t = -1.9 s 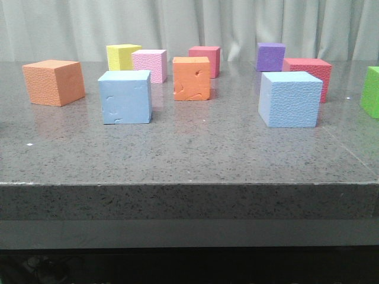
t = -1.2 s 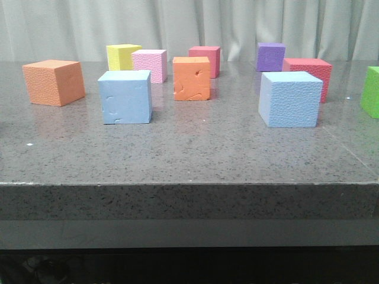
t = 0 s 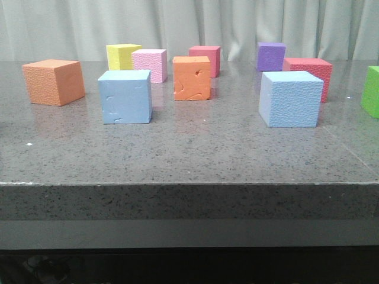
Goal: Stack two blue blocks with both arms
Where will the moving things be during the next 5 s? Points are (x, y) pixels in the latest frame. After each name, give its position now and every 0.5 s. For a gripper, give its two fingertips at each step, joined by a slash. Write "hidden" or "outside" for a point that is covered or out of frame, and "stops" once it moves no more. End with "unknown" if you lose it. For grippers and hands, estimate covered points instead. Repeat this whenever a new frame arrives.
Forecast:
light blue foam block: (290, 99) (290, 99) (290, 99) (290, 99) (290, 99) (283, 63) (212, 75) (199, 108) stops
robot's right gripper: outside outside (369, 8)/outside (276, 62)/(326, 67) (261, 99)/(298, 102) (257, 66)/(289, 64) (199, 85)/(209, 74) (189, 119)/(191, 103) (184, 122)/(188, 101) (186, 28)/(201, 21) outside

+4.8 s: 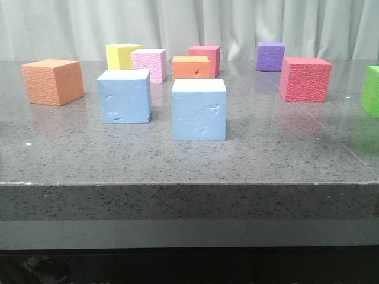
light blue foam block: (125, 97) (125, 97) (125, 97) (125, 97) (125, 97) (128, 80) (156, 40) (190, 27) (198, 31) (193, 38) (196, 48)
robot's left gripper: outside outside outside (95, 38)/(136, 40) (108, 86)/(148, 89) (115, 86)/(146, 89) (147, 30)/(173, 36) (191, 19)/(199, 26) (199, 20)/(199, 30) (190, 22)/(187, 31) (199, 43)/(194, 53)

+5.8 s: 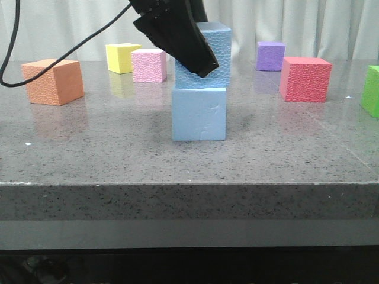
robot's left gripper: (203, 46)/(197, 60) (203, 27)/(200, 38) outside outside outside outside outside outside outside outside outside

